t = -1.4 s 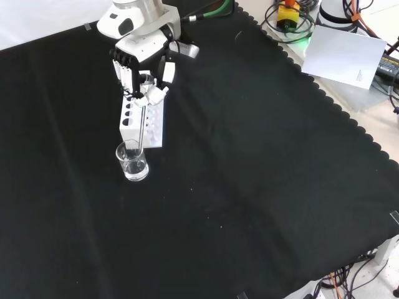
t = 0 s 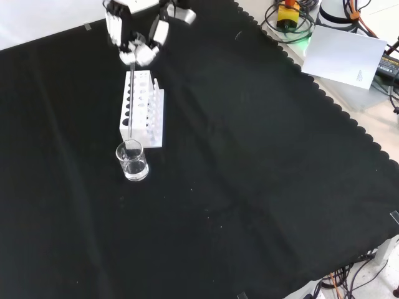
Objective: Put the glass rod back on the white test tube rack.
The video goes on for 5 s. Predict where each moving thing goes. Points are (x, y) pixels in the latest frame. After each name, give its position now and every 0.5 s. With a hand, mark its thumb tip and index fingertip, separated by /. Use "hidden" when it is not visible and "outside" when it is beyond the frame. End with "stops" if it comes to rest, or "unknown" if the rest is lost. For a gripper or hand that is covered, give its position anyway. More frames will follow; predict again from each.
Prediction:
glass rod: (131, 98) (120, 76) (120, 70) (124, 66) (134, 61) (141, 65) (145, 72) (143, 75) (141, 77) (139, 81) (139, 87)
white robot hand: (138, 59)/(130, 60) (128, 36)/(118, 35) (127, 30)/(117, 29) (131, 26)/(121, 26) (142, 22)/(132, 20) (149, 26)/(139, 26) (153, 33)/(144, 33) (151, 37)/(142, 37) (148, 40)/(139, 40) (145, 45)/(135, 45) (144, 52)/(135, 53)

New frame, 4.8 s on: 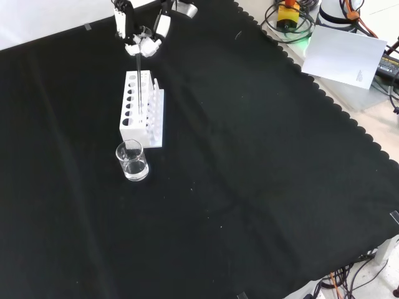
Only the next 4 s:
glass rod: (139, 86) (140, 90) (140, 98) (140, 104) stops
white robot hand: (144, 50)/(135, 50) (144, 55)/(135, 56) (144, 66)/(135, 67) (144, 75)/(135, 77) (143, 79)/(134, 81) (144, 78)/(127, 80) (145, 76)/(117, 79) (146, 73)/(109, 76) (145, 67)/(108, 69)

